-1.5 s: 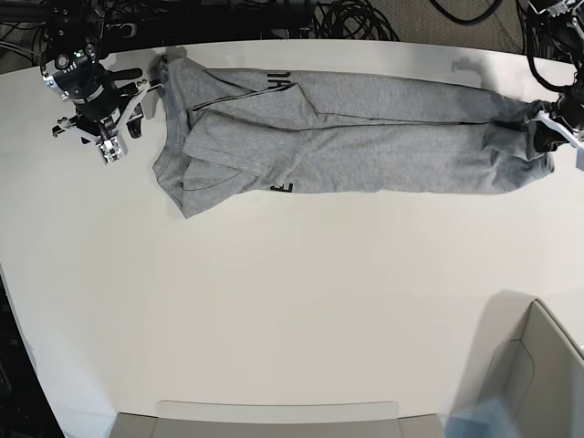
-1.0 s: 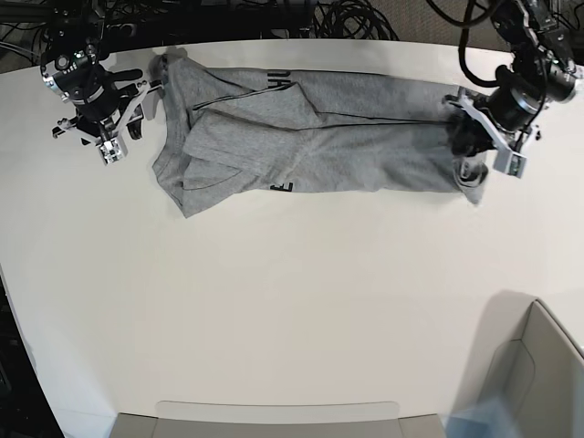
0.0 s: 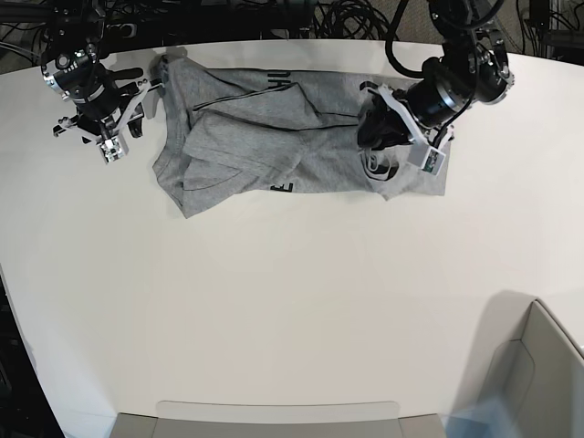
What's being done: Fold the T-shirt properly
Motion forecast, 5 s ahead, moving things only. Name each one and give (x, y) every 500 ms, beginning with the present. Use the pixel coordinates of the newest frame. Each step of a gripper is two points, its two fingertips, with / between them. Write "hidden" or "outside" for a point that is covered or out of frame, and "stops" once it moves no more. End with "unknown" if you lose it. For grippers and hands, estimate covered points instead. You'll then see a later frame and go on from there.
gray T-shirt with black lettering: (295, 134) (292, 134) (290, 134) (289, 134) (289, 134) (291, 134) (310, 141) (246, 160) (236, 166) (262, 169) (281, 170)
robot's left gripper: (363, 136)/(360, 134) (347, 132)/(344, 130) (348, 131)/(342, 127) (378, 121)/(377, 121) (378, 122)/(378, 122) (377, 121)/(376, 121) (376, 119)/(376, 119) (381, 119)/(380, 119) (401, 113)/(401, 113) (409, 109)/(409, 109) (412, 110)/(411, 110)
robot's right gripper: (136, 137)/(120, 143) (139, 133)/(123, 139) (139, 132)/(123, 138) (158, 147)/(142, 152) (158, 133)/(146, 134) (207, 136)/(196, 136) (236, 147)/(231, 148) (156, 173)/(153, 173) (156, 186)/(153, 186) (241, 199)/(237, 201) (283, 183)/(280, 186)

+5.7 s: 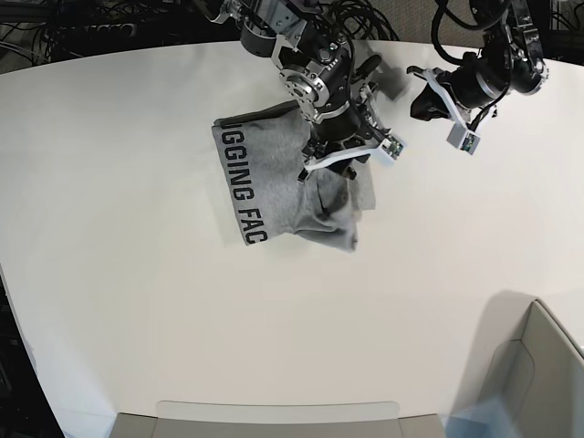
gray T-shirt with black lettering: (295, 174) (296, 174) (298, 174) (303, 178) (321, 197) (328, 204) (328, 204) (340, 212) (348, 217) (348, 219) (375, 219)
robot's left gripper: (411, 110)/(411, 109) (406, 114)/(405, 114) (297, 112)/(297, 112) (300, 92)/(300, 91) (380, 182)/(380, 182) (363, 254)/(363, 254) (350, 194)/(350, 194) (316, 135)/(316, 135) (350, 163)/(349, 162) (335, 222)/(335, 221) (408, 217)/(407, 217)
robot's right gripper: (355, 163)/(343, 178) (295, 210)/(287, 215) (200, 201)/(200, 201) (221, 182)/(221, 182) (281, 131)/(281, 132) (224, 198)/(224, 199) (224, 192)/(224, 192) (275, 161)/(274, 161) (218, 146)/(218, 146) (197, 134)/(197, 135) (193, 139)/(192, 139)

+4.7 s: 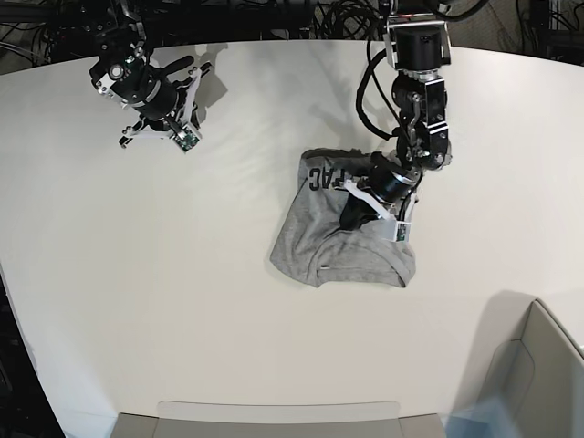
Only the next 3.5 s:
gray T-shirt with black lettering: (348, 220) (394, 219) (440, 218) (458, 218) stops
robot's left gripper: (346, 216)/(345, 216) (447, 217)/(447, 217) (474, 244)/(473, 243) (493, 138)/(493, 138) (506, 15)/(505, 15) outside outside outside
robot's right gripper: (192, 132)/(192, 132) (196, 138)/(196, 138) (205, 168)/(205, 169) (208, 80)/(207, 81) outside outside outside outside

